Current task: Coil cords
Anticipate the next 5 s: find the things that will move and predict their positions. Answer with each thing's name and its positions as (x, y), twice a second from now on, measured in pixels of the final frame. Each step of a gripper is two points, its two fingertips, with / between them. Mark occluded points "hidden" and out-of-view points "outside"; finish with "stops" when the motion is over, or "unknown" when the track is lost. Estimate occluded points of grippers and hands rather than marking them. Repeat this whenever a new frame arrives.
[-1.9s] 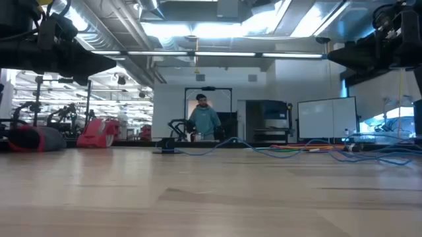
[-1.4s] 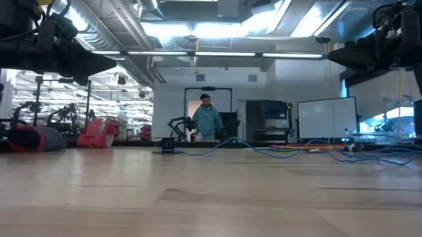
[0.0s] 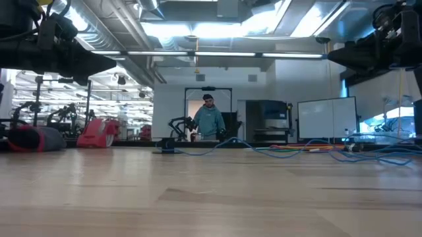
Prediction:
black cable spool: (167, 146) (167, 146) (167, 146) (167, 146) (167, 146) (167, 146) (167, 146) (167, 146) (164, 145) (161, 144) (160, 132)
robot's left gripper: (117, 67)/(117, 67) (117, 67)/(117, 67) (117, 62)/(117, 61) (116, 33)/(116, 33) (114, 25)/(114, 25) stops
robot's right gripper: (329, 57)/(328, 59) (327, 58)/(327, 60) (327, 57)/(327, 58) (323, 50)/(322, 52) (290, 51)/(290, 52) (235, 84)/(234, 77) (192, 123)/(191, 114) (184, 139)/(183, 129) (177, 138)/(176, 129) (176, 137)/(175, 131) (175, 132)/(175, 131)

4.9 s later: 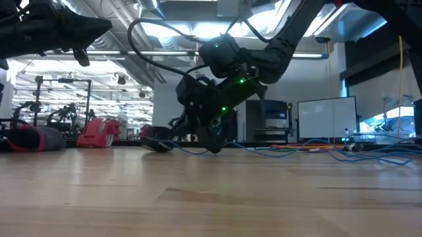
black cable spool: (158, 139) (169, 105) (200, 92) (232, 78) (251, 66) (252, 54) (253, 41) (252, 40) (250, 30) (248, 21) (248, 19)
blue cord: (307, 149) (313, 146) (316, 144) (319, 142) (321, 141) (322, 140) (324, 139) (324, 138) (325, 136) (327, 133) (327, 133)
robot's left gripper: (114, 27)/(114, 27) (110, 13)/(110, 13) (126, 2)/(125, 2) (198, 10)/(198, 10) (232, 28)/(233, 25) (237, 30)/(238, 25) (240, 36)/(242, 32) (242, 36)/(243, 34) (242, 35)/(242, 35) (238, 22)/(238, 22) (238, 19)/(238, 19)
robot's right gripper: (174, 133)/(174, 132) (187, 96)/(187, 96) (229, 62)/(229, 62) (254, 60)/(254, 60) (261, 66)/(260, 66) (266, 50)/(265, 50) (264, 46)/(264, 46) (264, 44)/(264, 44) (263, 39)/(262, 39) (288, 41)/(284, 47) (261, 72)/(260, 74)

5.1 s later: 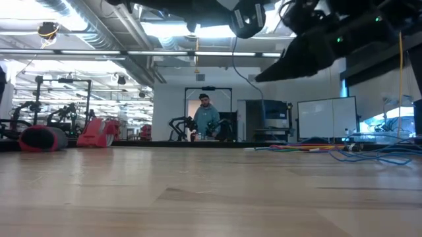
black cable spool: (248, 19) (248, 20) (247, 21) (247, 21) (247, 21) (248, 17) (249, 12) (240, 20) (230, 42) (233, 47) (238, 41)
blue cord: (327, 133) (327, 134) (326, 135) (326, 135) (326, 135) (330, 132) (335, 129) (338, 126) (339, 122) (333, 122) (330, 124)
robot's left gripper: (238, 20)/(238, 20) (238, 21)/(238, 20) (237, 23)/(237, 23) (237, 22)/(237, 22) (237, 22)/(237, 22) (236, 28)/(236, 28) (241, 8)/(241, 8) (227, 17)/(227, 17) (223, 44)/(223, 44) (228, 50)/(228, 50) (234, 45)/(234, 45)
robot's right gripper: (256, 78)/(255, 79) (252, 89)/(252, 88) (259, 93)/(259, 93) (259, 91)/(259, 93) (253, 103)/(253, 103) (264, 95)/(264, 95) (274, 93)/(274, 93) (285, 85)/(285, 84) (290, 46)/(290, 46) (274, 11)/(274, 11) (255, 23)/(255, 24)

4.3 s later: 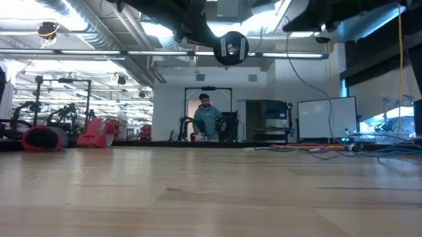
black cable spool: (231, 49) (236, 43) (241, 38) (246, 33) (244, 30) (243, 27) (240, 31) (236, 42) (237, 46) (240, 40) (243, 30)
blue cord: (334, 121) (331, 123) (328, 126) (324, 128) (328, 128) (332, 128) (334, 126) (329, 124) (324, 123) stops
robot's left gripper: (222, 48)/(223, 48) (233, 45)/(233, 45) (234, 42)/(234, 42) (238, 32)/(238, 32) (239, 26)/(239, 26) (235, 24)/(235, 23) (231, 32)/(231, 32) (227, 41)/(227, 41) (229, 45)/(229, 45) (231, 45)/(231, 45) (237, 26)/(237, 26)
robot's right gripper: (283, 28)/(283, 28) (262, 22)/(262, 22) (242, 27)/(243, 28) (237, 42)/(237, 43) (239, 65)/(239, 65) (262, 83)/(263, 83) (276, 69)/(276, 69) (272, 39)/(272, 39) (252, 22)/(253, 23) (237, 19)/(237, 20) (229, 34)/(229, 34)

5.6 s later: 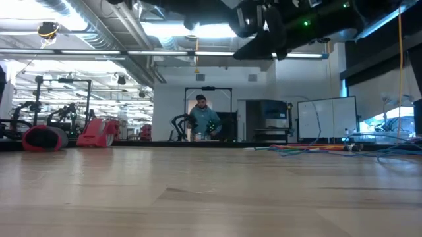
black cable spool: (247, 18) (246, 19) (246, 19) (246, 19) (243, 22) (239, 28) (234, 40) (239, 40) (242, 37) (245, 28) (245, 27)
blue cord: (326, 125) (322, 127) (319, 128) (318, 129) (319, 128) (319, 125) (315, 121) (308, 121) (305, 124) (304, 127) (305, 128)
robot's left gripper: (238, 16)/(238, 16) (237, 18)/(237, 18) (237, 18)/(237, 18) (237, 18)/(237, 18) (236, 18)/(236, 18) (230, 27)/(230, 27) (227, 40)/(228, 40) (231, 39)/(231, 39) (234, 36)/(234, 36) (239, 24)/(239, 24) (237, 21)/(237, 20)
robot's right gripper: (235, 57)/(236, 57) (260, 51)/(262, 53) (253, 72)/(253, 77) (245, 79)/(246, 82) (253, 87)/(253, 87) (273, 65)/(273, 65) (268, 30)/(268, 30) (250, 21)/(250, 21) (229, 28)/(229, 29) (229, 50)/(229, 50) (234, 62)/(235, 62)

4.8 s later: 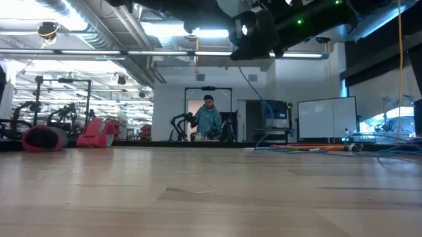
black cable spool: (245, 28) (245, 25) (246, 23) (246, 23) (246, 23) (245, 24) (242, 27) (236, 37) (235, 43) stops
blue cord: (305, 128) (304, 129) (304, 130) (303, 131) (303, 131) (304, 131) (308, 129) (314, 124) (316, 119) (314, 117) (313, 118)
robot's left gripper: (237, 23)/(238, 23) (237, 22)/(237, 22) (237, 22)/(237, 22) (237, 21)/(237, 21) (237, 21)/(237, 20) (237, 21)/(237, 21) (234, 22)/(234, 21) (227, 34)/(227, 34) (226, 41)/(226, 41) (229, 42)/(229, 42) (230, 37)/(230, 37)
robot's right gripper: (233, 58)/(233, 59) (252, 58)/(254, 60) (267, 73)/(267, 76) (236, 99)/(239, 99) (232, 99)/(236, 98) (235, 101)/(235, 101) (257, 91)/(257, 91) (277, 63)/(277, 63) (269, 31)/(269, 31) (253, 22)/(253, 22) (234, 25)/(234, 25)

